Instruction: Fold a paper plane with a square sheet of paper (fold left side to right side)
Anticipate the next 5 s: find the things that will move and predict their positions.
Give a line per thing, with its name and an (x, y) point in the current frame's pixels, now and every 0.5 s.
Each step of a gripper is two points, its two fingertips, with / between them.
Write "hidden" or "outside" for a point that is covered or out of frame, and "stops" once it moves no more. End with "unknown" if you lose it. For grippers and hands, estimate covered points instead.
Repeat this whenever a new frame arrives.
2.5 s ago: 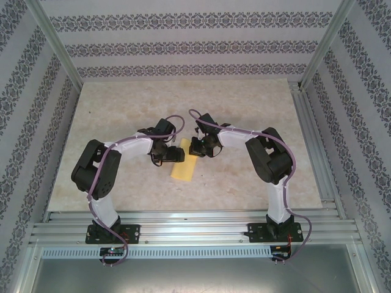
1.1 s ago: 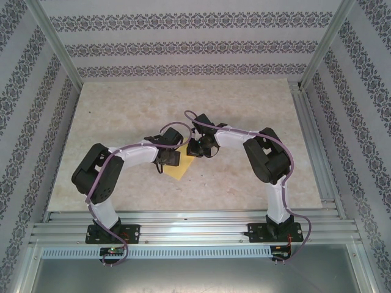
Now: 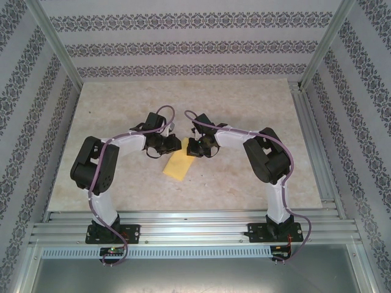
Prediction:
robot's left gripper: (179, 149)/(181, 148) (182, 151)/(183, 150) (178, 155)/(181, 154) (172, 162)/(177, 161) (173, 145)/(175, 144) (181, 150)/(182, 149) (181, 145)/(184, 144) (184, 140)/(187, 138) (180, 138)/(184, 136) (173, 133)/(175, 132) (180, 150)/(182, 149)

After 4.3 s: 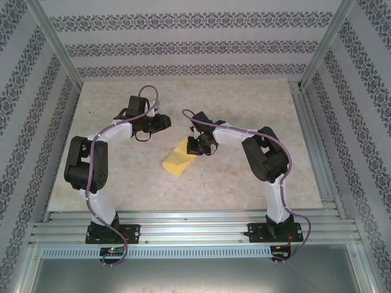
robot's left gripper: (167, 127)/(171, 125) (179, 146)/(182, 145) (179, 151)/(182, 150) (179, 152)/(181, 152) (179, 152)/(181, 152) (179, 152)/(181, 152) (179, 152)/(181, 152) (178, 153)/(180, 152) (178, 153)/(180, 152) (177, 154)/(180, 153) (172, 162)/(177, 160)
robot's right gripper: (190, 154)/(190, 154) (190, 154)/(190, 154) (190, 154)/(190, 154) (193, 148)/(194, 148) (180, 137)/(180, 137) (180, 140)/(180, 140) (183, 139)/(183, 139) (190, 136)/(190, 136) (183, 147)/(183, 147) stops

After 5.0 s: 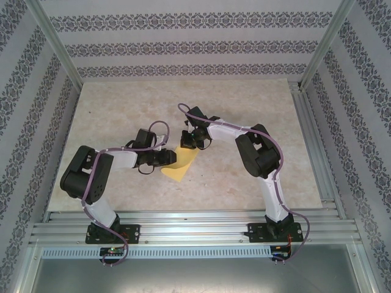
robot's left gripper: (172, 162)/(177, 160) (168, 171)/(173, 170) (161, 169)/(167, 167) (172, 164)/(175, 163) (173, 166)/(176, 165) (173, 166)/(176, 165) (173, 166)/(176, 165) (174, 166)/(177, 165) (171, 149)/(181, 146) (166, 165)/(176, 162) (170, 166)/(180, 164)
robot's right gripper: (184, 147)/(184, 147) (184, 148)/(184, 148) (184, 147)/(184, 147) (184, 147)/(184, 147) (187, 145)/(187, 145) (176, 148)/(176, 148) (180, 146)/(181, 146) (198, 134)/(199, 134) (210, 147)/(216, 148) (213, 159)/(220, 160) (214, 160)/(220, 161)

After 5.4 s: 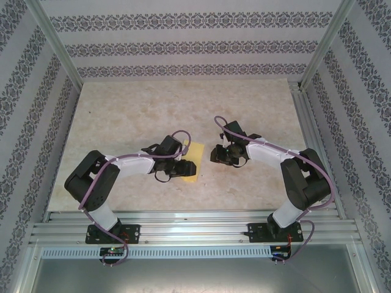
yellow sheet of paper: (191, 161) (188, 156) (185, 151) (196, 143) (208, 134) (208, 141) (205, 149) stops
robot's left gripper: (185, 175)/(195, 173) (183, 171)/(187, 171) (184, 155)/(185, 155) (200, 144)/(200, 144) (205, 135)/(205, 135) (199, 161)/(199, 161) (191, 159)/(202, 155) (196, 157)/(200, 155) (196, 160)/(199, 159) stops
robot's right gripper: (212, 160)/(218, 161) (213, 161)/(218, 162) (213, 157)/(218, 158) (219, 153)/(224, 156) (223, 153)/(228, 155) (223, 155)/(227, 157) (217, 161)/(222, 163) (213, 160)/(217, 162) (211, 162)/(215, 165) stops

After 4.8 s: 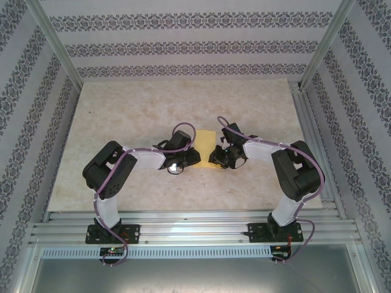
robot's left gripper: (196, 160)/(199, 160) (196, 160)/(199, 160) (194, 158)/(201, 156) (189, 154)/(198, 157) (196, 163)/(204, 169) (203, 165)/(209, 171) (205, 164)/(209, 168) (200, 165)/(204, 170) (204, 164)/(207, 168) (207, 165)/(207, 165) (207, 165)/(207, 165)
robot's right gripper: (210, 163)/(213, 165) (209, 160)/(211, 162) (210, 161)/(210, 161) (209, 161)/(210, 162) (210, 162)/(210, 162) (210, 162)/(210, 162) (210, 160)/(210, 160) (208, 160)/(208, 160) (208, 159)/(208, 159) (208, 159)/(208, 159) (214, 151)/(217, 154)

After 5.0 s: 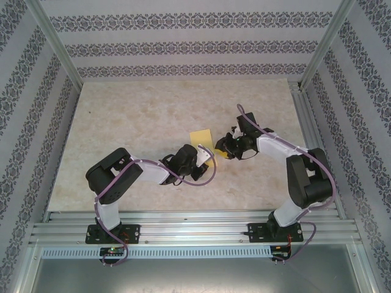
robot's left gripper: (207, 165)/(207, 165) (206, 163)/(206, 163) (201, 159)/(201, 159) (200, 158)/(200, 158) (200, 155)/(200, 155) (198, 155)/(198, 155) (196, 154)/(196, 154) stops
robot's right gripper: (215, 151)/(218, 154) (220, 137)/(224, 139) (211, 145)/(213, 146) (204, 157)/(205, 157) (207, 162)/(207, 162) stops

